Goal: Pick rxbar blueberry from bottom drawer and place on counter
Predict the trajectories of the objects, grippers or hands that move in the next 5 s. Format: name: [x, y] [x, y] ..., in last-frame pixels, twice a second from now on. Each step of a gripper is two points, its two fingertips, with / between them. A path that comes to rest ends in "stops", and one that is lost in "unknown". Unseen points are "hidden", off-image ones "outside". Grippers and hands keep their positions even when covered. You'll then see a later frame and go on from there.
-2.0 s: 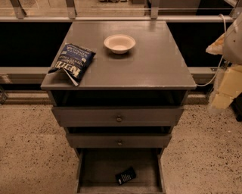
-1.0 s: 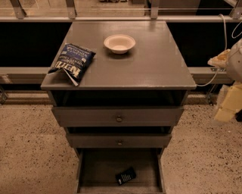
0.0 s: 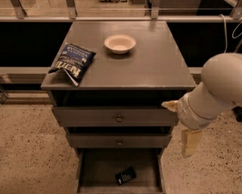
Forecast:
robot gripper: [162, 104]/[186, 156] [156, 114]/[187, 163] [146, 135]/[189, 176] [143, 139]/[186, 177] [140, 150]/[176, 186] [138, 148]/[170, 184] [134, 149]/[166, 182] [138, 146]/[166, 179] [143, 144]/[164, 177] [143, 153]/[160, 189] [144, 155]/[158, 192]

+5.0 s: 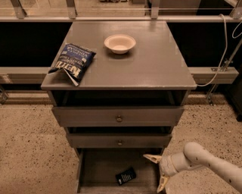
robot gripper: [144, 155]/[158, 192] [149, 155]/[154, 192] [150, 155]/[153, 192] [150, 155]/[151, 191] [150, 155]/[149, 191] [148, 156]/[147, 190] [144, 154]/[142, 186] [139, 154]/[137, 185] [133, 156]/[131, 187] [131, 157]/[129, 187] [130, 158]/[128, 188]

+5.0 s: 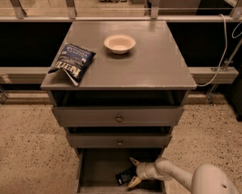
dark blue rxbar blueberry: [126, 176] [126, 176] [126, 176] [126, 175] [126, 175] [126, 175] [126, 175] [130, 167] [132, 159] [129, 163] [130, 162]
robot gripper: [130, 158]/[128, 188] [128, 161]/[127, 185] [127, 165]/[125, 182] [125, 167]/[124, 180] [125, 168]/[124, 179] [125, 168]/[124, 179] [125, 168]/[124, 179] [130, 161]/[129, 172] [132, 152]/[131, 164] [128, 156]/[128, 169] [129, 154]/[129, 167]

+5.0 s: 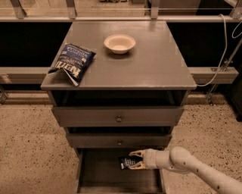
dark blue rxbar blueberry: [130, 162] [133, 149] [130, 144] [129, 139] [131, 137] [124, 115] [115, 85] [130, 63] [144, 56] [144, 51] [146, 39]
robot gripper: [129, 154]/[129, 167] [130, 141]/[130, 155] [127, 135]/[128, 150] [125, 131]/[128, 147] [127, 128]/[130, 144] [118, 106]/[123, 124] [110, 74]/[117, 94] [126, 51]/[130, 73] [143, 41]/[141, 66] [143, 37]/[141, 60] [145, 28]/[143, 48]

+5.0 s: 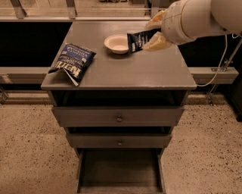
dark blue rxbar blueberry: [146, 39] [154, 37] [161, 47] [163, 54] [163, 55] [163, 52] [160, 52] [160, 58] [161, 65] [161, 69] [161, 72]
robot gripper: [145, 28]/[143, 48] [155, 26]/[149, 44] [167, 36]/[157, 52] [167, 44]/[158, 58] [166, 47]/[158, 58] [165, 47]/[157, 54] [160, 47]/[154, 53] [160, 54]/[154, 59] [160, 62]/[154, 66] [167, 61]/[156, 71] [174, 59]/[158, 75]

